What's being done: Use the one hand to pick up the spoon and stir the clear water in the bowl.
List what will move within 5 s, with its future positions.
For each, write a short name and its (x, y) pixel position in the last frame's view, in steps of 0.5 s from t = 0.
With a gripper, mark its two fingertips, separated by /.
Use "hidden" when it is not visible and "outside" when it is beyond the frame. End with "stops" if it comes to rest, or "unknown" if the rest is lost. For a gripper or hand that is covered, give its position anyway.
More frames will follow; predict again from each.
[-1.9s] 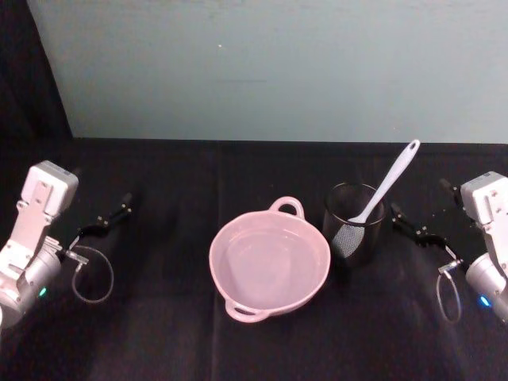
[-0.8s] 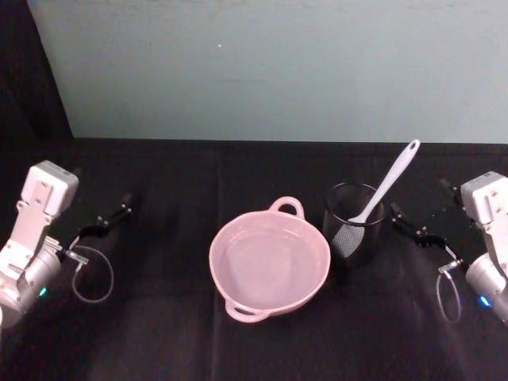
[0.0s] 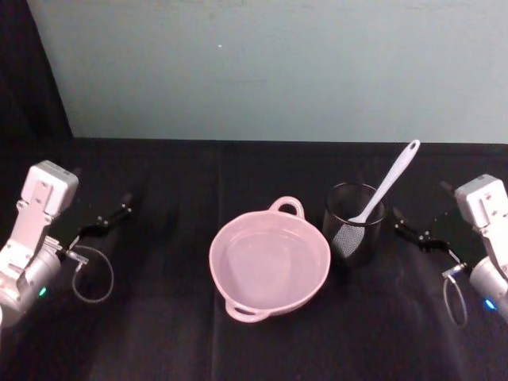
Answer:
robot's right gripper: (400, 216)/(444, 190) (417, 205)/(463, 190) (419, 191)/(450, 195) (405, 176)/(429, 188) (391, 169)/(418, 179) (386, 163)/(412, 172) (381, 160)/(408, 169) (381, 160)/(407, 168) (387, 161)/(401, 166) (394, 164)/(398, 166) (396, 157)/(400, 157)

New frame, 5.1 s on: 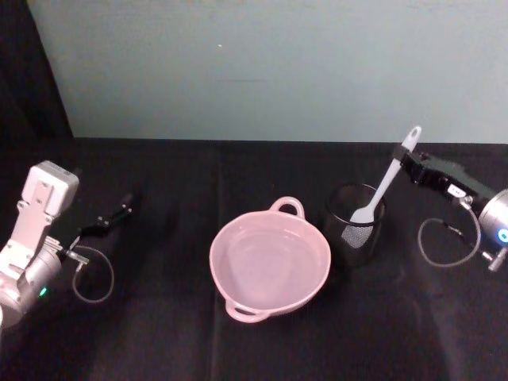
white silicone spatula spoon: (383, 188) (379, 163) (369, 125) (319, 115) (277, 152) (269, 182) (264, 198) (263, 205) (263, 206) (265, 206) (270, 209)
robot's right gripper: (397, 152)/(401, 152) (385, 128)/(391, 125) (372, 85)/(378, 81) (315, 74)/(320, 69) (273, 125)/(277, 120) (265, 156)/(270, 150) (259, 174)/(263, 168) (258, 182)/(262, 177) (257, 182)/(261, 176) (261, 182)/(265, 176) (263, 196)/(268, 189)

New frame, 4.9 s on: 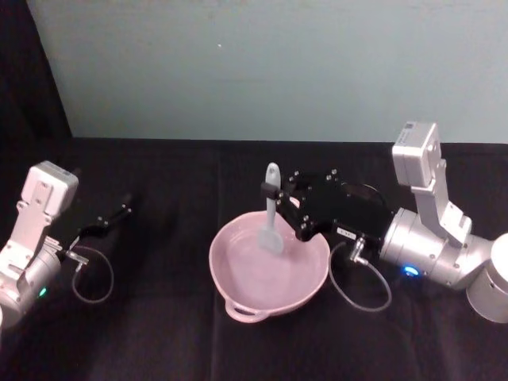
white silicone spatula spoon: (271, 210) (269, 205) (268, 200) (272, 196) (284, 212) (253, 224) (258, 224) (273, 221) (283, 217) (284, 210) (285, 202)
robot's right gripper: (266, 191)/(270, 184) (242, 213)/(246, 207) (237, 190)/(241, 183) (269, 175)/(273, 169) (282, 192)/(287, 186) (246, 208)/(250, 202) (259, 178)/(263, 172) (294, 179)/(299, 174) (257, 210)/(262, 204) (233, 196)/(238, 190) (256, 173)/(261, 168)

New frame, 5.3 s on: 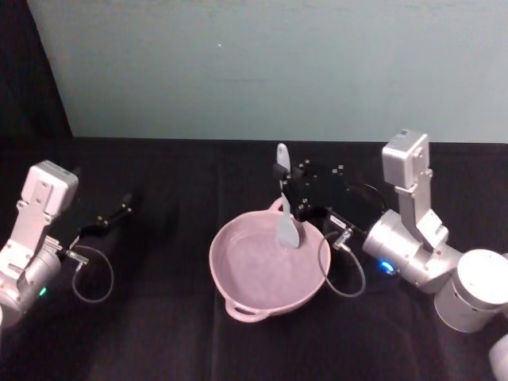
white silicone spatula spoon: (286, 198) (293, 213) (269, 217) (248, 209) (279, 201) (278, 216) (250, 223) (268, 202) (296, 205) (286, 203) (277, 202)
robot's right gripper: (278, 171)/(283, 166) (285, 188)/(291, 183) (250, 204)/(255, 199) (242, 182)/(247, 177) (278, 170)/(283, 165) (273, 195)/(278, 190) (239, 197)/(244, 192) (269, 173)/(274, 168) (299, 184)/(304, 179) (263, 209)/(269, 204) (248, 189)/(253, 184)

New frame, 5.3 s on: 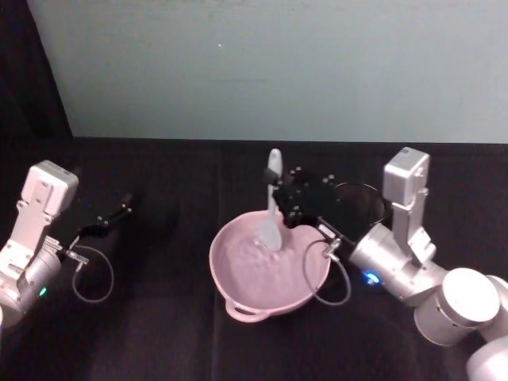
white silicone spatula spoon: (271, 202) (294, 211) (261, 231) (244, 214) (273, 205) (288, 211) (287, 214) (282, 208) (276, 202) (288, 198) (309, 172)
robot's right gripper: (270, 175)/(275, 170) (297, 188)/(302, 183) (260, 210)/(265, 205) (237, 189)/(243, 184) (267, 173)/(272, 169) (287, 182)/(293, 177) (263, 206)/(268, 201) (236, 195)/(241, 190) (270, 176)/(276, 171) (277, 178)/(283, 173) (305, 135)/(312, 131)

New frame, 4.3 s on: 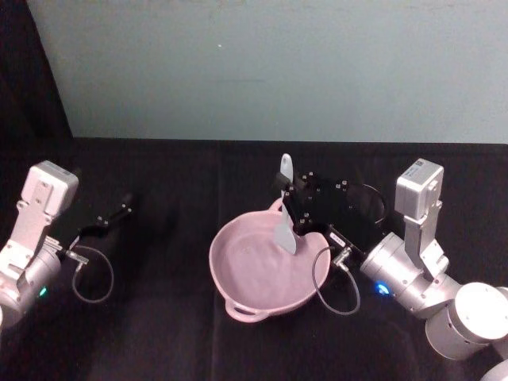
white silicone spatula spoon: (286, 206) (291, 187) (337, 148) (389, 147) (384, 172) (375, 196) (374, 200) (375, 202) (378, 203) stops
robot's right gripper: (279, 180)/(285, 175) (287, 157)/(293, 152) (342, 111)/(349, 108) (402, 110)/(408, 109) (401, 137)/(407, 137) (392, 162)/(398, 162) (392, 167)/(397, 167) (389, 165)/(399, 166) (379, 164)/(406, 166) (375, 164)/(411, 167) (378, 178)/(417, 177)

